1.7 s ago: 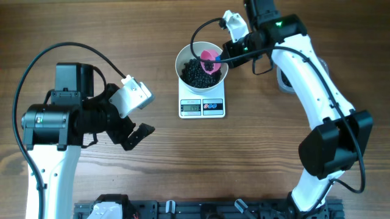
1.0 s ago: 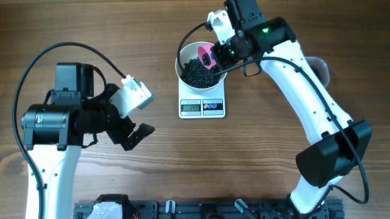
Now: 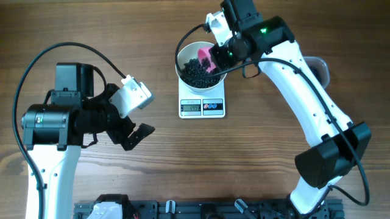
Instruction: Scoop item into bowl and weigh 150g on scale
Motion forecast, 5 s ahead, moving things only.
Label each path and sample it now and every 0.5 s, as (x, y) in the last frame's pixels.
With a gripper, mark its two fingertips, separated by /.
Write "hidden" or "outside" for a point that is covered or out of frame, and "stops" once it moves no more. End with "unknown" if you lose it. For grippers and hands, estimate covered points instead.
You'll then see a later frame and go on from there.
pink scoop with blue handle: (213, 57) (213, 58) (229, 50) (250, 40) (296, 58) (307, 67) (267, 62) (227, 58) (202, 58) (202, 60) (205, 62)
robot's right gripper: (216, 57)/(217, 57) (219, 55)/(220, 55) (220, 52)/(220, 52) (266, 40)/(266, 40) (333, 69)/(333, 69) (316, 60)/(317, 60) (284, 47)/(285, 47) (204, 43)/(205, 42) (206, 61)/(206, 61) (203, 63)/(204, 62) (212, 59)/(212, 59)

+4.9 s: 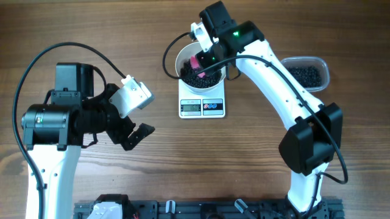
pink scoop with blue handle: (204, 63) (208, 56) (213, 48) (210, 47) (211, 50) (210, 47) (213, 50) (214, 51) (211, 49) (206, 49) (207, 50)
robot's right gripper: (208, 62)/(208, 61) (217, 45)/(218, 45) (217, 48)/(217, 47) (212, 50)/(213, 49) (213, 52)/(214, 51) (212, 51)/(212, 50) (215, 54)/(216, 54) (216, 50)/(217, 50) (212, 51)/(213, 51) (205, 51)/(206, 51) (208, 52)/(209, 52)

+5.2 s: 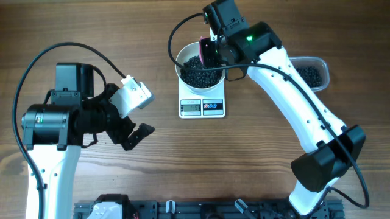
pink scoop with blue handle: (210, 50) (210, 53) (195, 45) (205, 30) (258, 30) (304, 61) (293, 58) (289, 74) (246, 114) (238, 140) (244, 142)
robot's right gripper: (212, 51)/(212, 51) (211, 53)/(212, 53) (194, 47)/(195, 47) (203, 25)/(203, 25) (269, 30)/(270, 30) (315, 59)/(316, 59) (309, 59)/(310, 59) (300, 75)/(300, 75) (244, 122)/(245, 122) (244, 135)/(253, 143) (270, 129)/(287, 153)

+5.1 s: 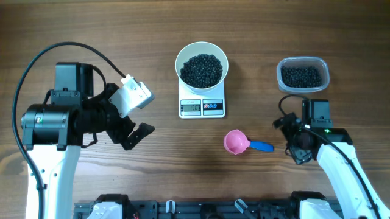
robot's left gripper: (133, 100)/(153, 129) (133, 100)/(153, 129) (133, 100)/(153, 129) (133, 100)/(153, 129) (133, 100)/(153, 129) (133, 100)/(153, 129) (133, 101)/(153, 129) (131, 106)/(152, 134) (117, 106)/(149, 121) (115, 117)/(147, 124) (114, 117)/(145, 123)
robot's right gripper: (278, 124)/(293, 150) (317, 60)/(316, 84) (295, 91)/(322, 90) (280, 124)/(317, 111) (269, 119)/(304, 107) (259, 123)/(290, 108) stops

